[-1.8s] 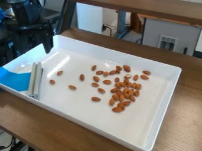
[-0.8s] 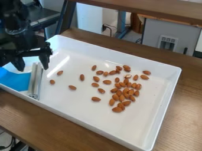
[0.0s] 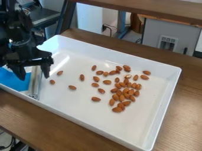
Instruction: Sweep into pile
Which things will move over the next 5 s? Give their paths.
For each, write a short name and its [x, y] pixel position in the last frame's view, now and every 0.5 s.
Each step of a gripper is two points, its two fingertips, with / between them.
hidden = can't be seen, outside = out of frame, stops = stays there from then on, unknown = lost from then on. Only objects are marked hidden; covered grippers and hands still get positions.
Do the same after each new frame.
aluminium bar: [35, 81] [38, 81] [47, 82] [63, 83] [80, 84] [98, 85] [120, 86] [138, 87] [153, 90] [126, 79] [124, 93]
brown almonds: [116, 85] [117, 85] [118, 85] [122, 86] [125, 86] [130, 86] [140, 87] [149, 87] [158, 87] stops
white plastic tray: [94, 87] [94, 87] [96, 87] [98, 87] [101, 87] [103, 86] stops
black robot gripper: [23, 80]/[47, 78] [30, 82]/[47, 81] [41, 84]/[54, 84] [57, 85]/[70, 85] [74, 87]/[87, 86] [92, 88]/[104, 87] [114, 89]/[127, 87] [131, 90]/[145, 87] [145, 92]/[160, 87] [119, 84]/[135, 79] [116, 96]/[131, 92]

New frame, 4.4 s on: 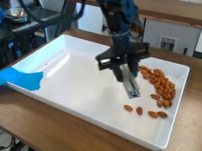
aluminium bar: [127, 76] [125, 90] [122, 104] [131, 103] [143, 94] [139, 75] [125, 50] [101, 48] [89, 58] [88, 64] [94, 66]
black robot gripper: [120, 81]/[136, 77] [117, 94]/[132, 89] [114, 107]/[128, 102] [124, 105]/[137, 99] [136, 97]/[147, 90] [132, 80]/[144, 72] [119, 56]/[131, 49] [94, 53]/[107, 51] [82, 59]/[94, 62] [81, 65]/[93, 68] [87, 67]/[98, 71]

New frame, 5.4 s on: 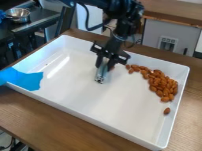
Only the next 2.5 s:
aluminium bar: [104, 68] [129, 77] [153, 86] [125, 66] [83, 62] [58, 71]
brown almonds: [158, 83] [163, 86] [168, 89] [166, 89] stops
black robot gripper: [97, 67]/[108, 71] [122, 77]/[134, 81] [146, 86]/[160, 90] [118, 67]/[132, 69] [77, 63]/[91, 66] [52, 73]/[66, 74]

